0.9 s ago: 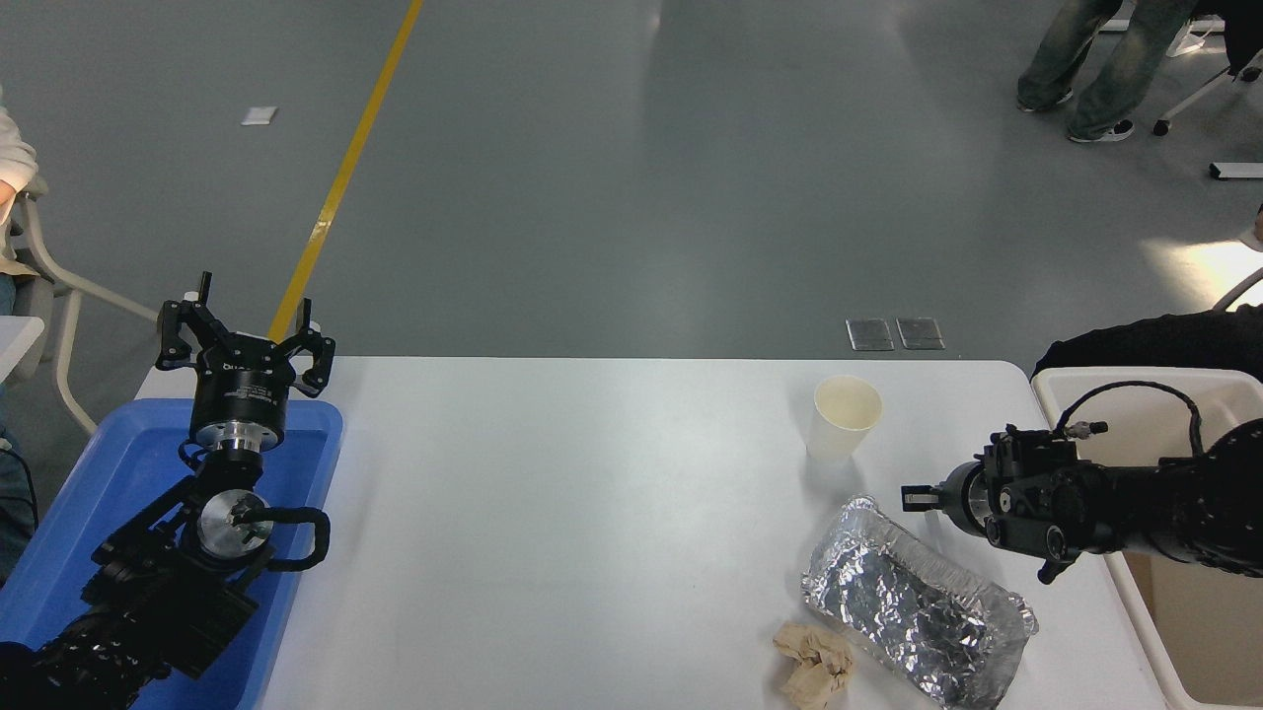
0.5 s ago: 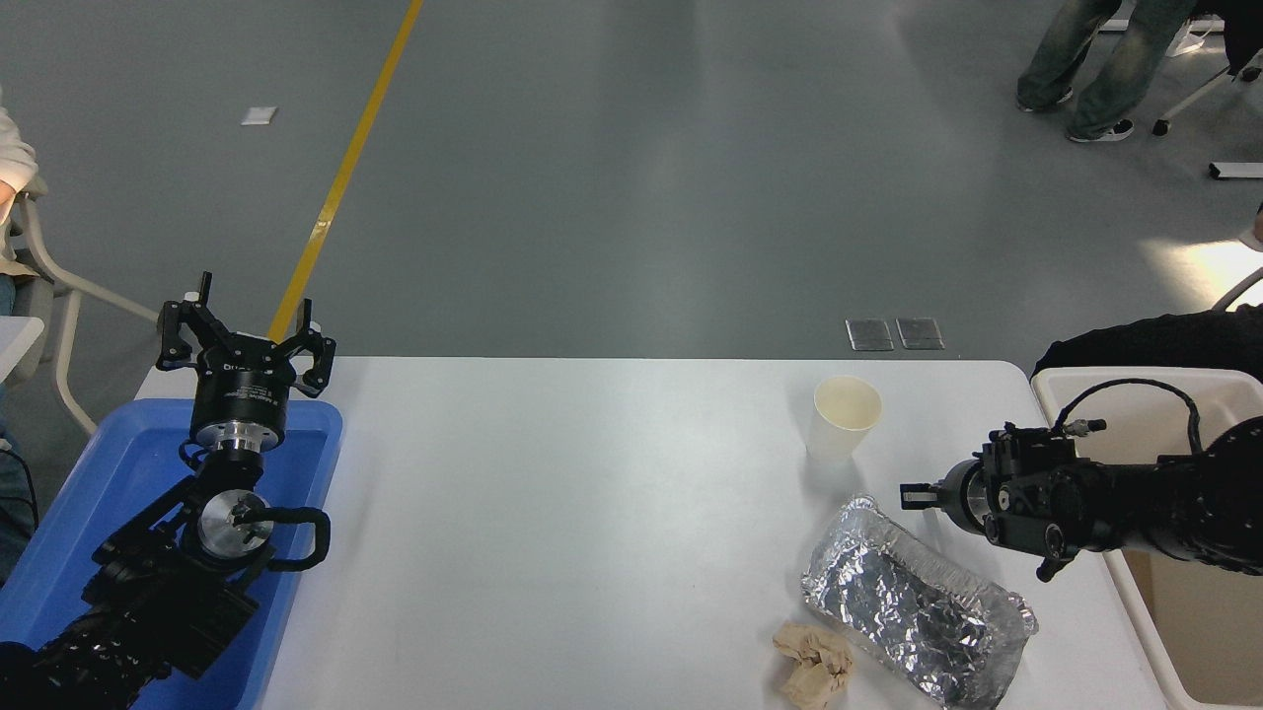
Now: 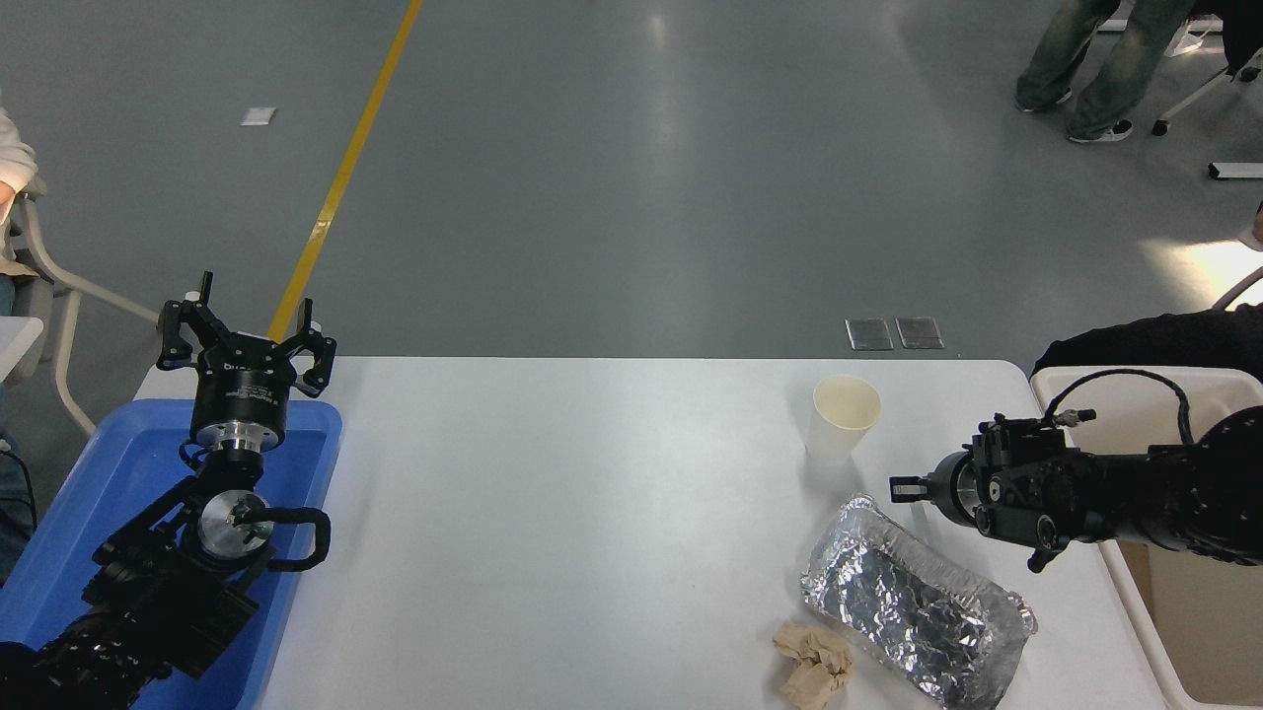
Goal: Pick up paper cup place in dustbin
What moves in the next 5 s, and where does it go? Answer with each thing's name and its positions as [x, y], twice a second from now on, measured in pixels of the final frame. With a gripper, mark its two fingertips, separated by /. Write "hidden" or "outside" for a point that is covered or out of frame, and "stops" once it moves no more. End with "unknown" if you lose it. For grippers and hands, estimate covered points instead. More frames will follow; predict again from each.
white paper cup: [843, 420] [843, 420] [843, 420] [843, 420] [843, 420] [843, 420] [843, 420] [843, 420] [841, 421] [871, 390] [943, 332]
robot's right gripper: [923, 489]/[923, 489] [914, 412]/[993, 413] [915, 371]/[1007, 365] [869, 373]/[974, 372] [871, 381]/[981, 375] [860, 316]/[950, 311] [871, 367]/[947, 366] [853, 406]/[902, 408] [874, 417]/[874, 417] [884, 386]/[884, 386] [999, 295]/[999, 295]

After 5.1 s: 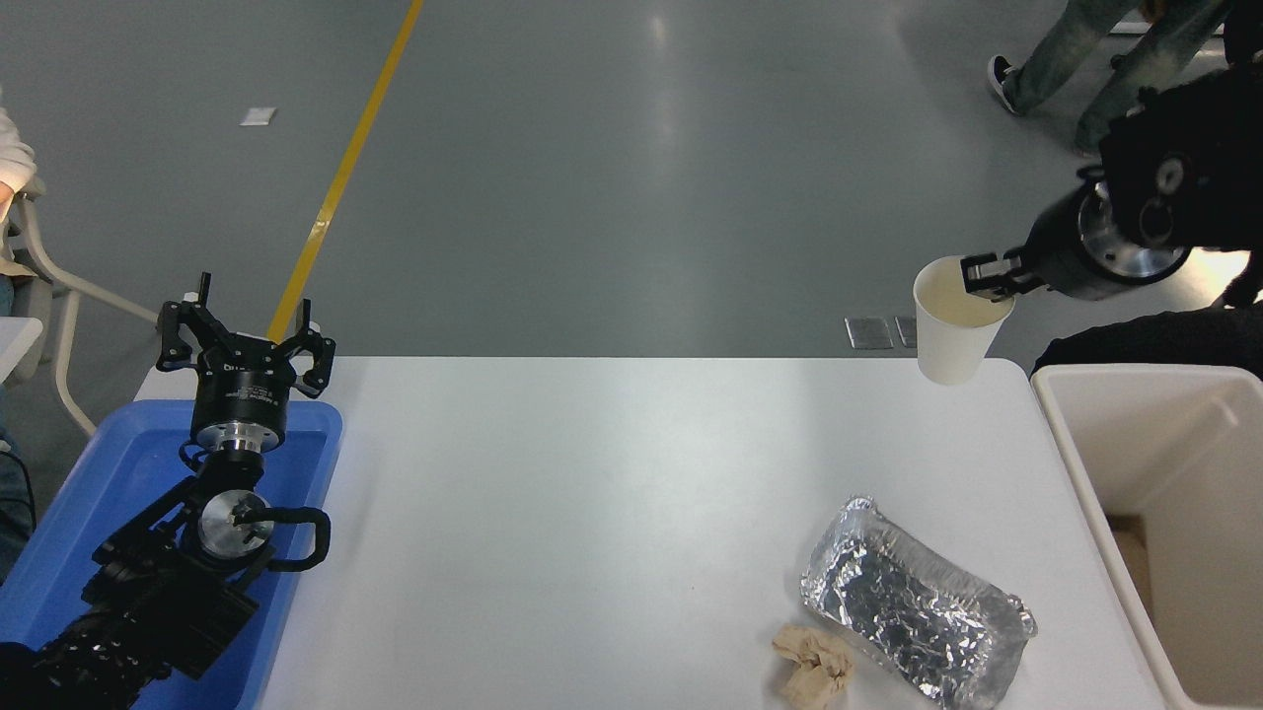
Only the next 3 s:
white paper cup: [959, 319] [985, 310] hidden hidden [1222, 521] [1122, 573] hidden
robot's right gripper: [1001, 291]/[1001, 291] [1065, 273]/[1065, 273] outside outside outside [1197, 516]/outside [1200, 368]/outside

